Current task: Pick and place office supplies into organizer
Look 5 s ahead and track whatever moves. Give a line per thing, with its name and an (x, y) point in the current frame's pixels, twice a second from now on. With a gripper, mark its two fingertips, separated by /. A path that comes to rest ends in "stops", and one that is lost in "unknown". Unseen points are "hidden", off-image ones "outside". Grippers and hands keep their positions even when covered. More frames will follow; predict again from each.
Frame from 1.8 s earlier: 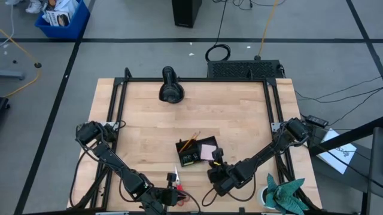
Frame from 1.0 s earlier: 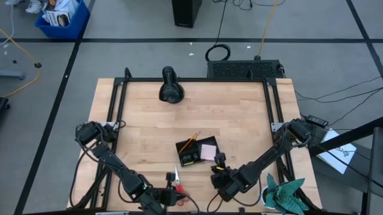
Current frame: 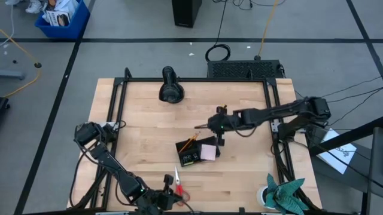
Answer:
robot's right gripper: (208, 127)/(208, 127) (209, 130)/(209, 130) (213, 141)/(213, 141) (213, 143)/(213, 143) (213, 139)/(213, 139) (220, 168)/(220, 168) (225, 167)/(225, 167) (224, 166)/(224, 165) (222, 162)/(222, 162) stops

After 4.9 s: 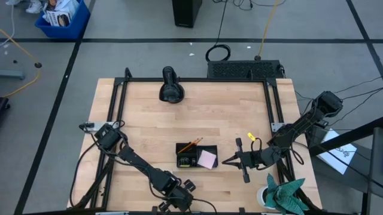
red-handled scissors: (180, 190) (188, 181) (195, 168) (199, 154) (198, 145) (194, 141) (193, 142) (193, 144) (194, 144) stops
robot's left gripper: (182, 203)/(182, 204) (192, 192)/(192, 193) (202, 178)/(202, 179) (210, 151)/(211, 153) (206, 141)/(206, 142) (201, 135)/(201, 136) (197, 136)/(198, 137) (199, 140)/(199, 141) (199, 141)/(199, 143) (199, 143)/(200, 145) (199, 143)/(201, 149)

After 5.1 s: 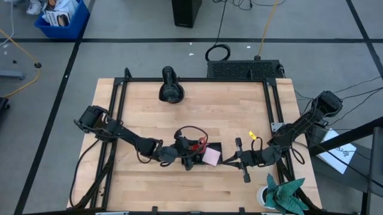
robot's left gripper: (199, 142)/(202, 150) (196, 142)/(199, 151) (186, 172)/(186, 174) (191, 174)/(191, 174) (191, 174)/(191, 174) (176, 163)/(177, 163) (166, 138)/(166, 138) (155, 128)/(155, 128) (151, 129)/(151, 129) (153, 132)/(153, 133) (153, 132)/(153, 133)
robot's right gripper: (222, 163)/(222, 163) (222, 163)/(222, 163) (222, 165)/(222, 165) (222, 156)/(222, 156) (223, 155)/(223, 155) (225, 148)/(225, 148) (234, 131)/(234, 131) (235, 126)/(235, 126) (238, 127)/(238, 127) stops

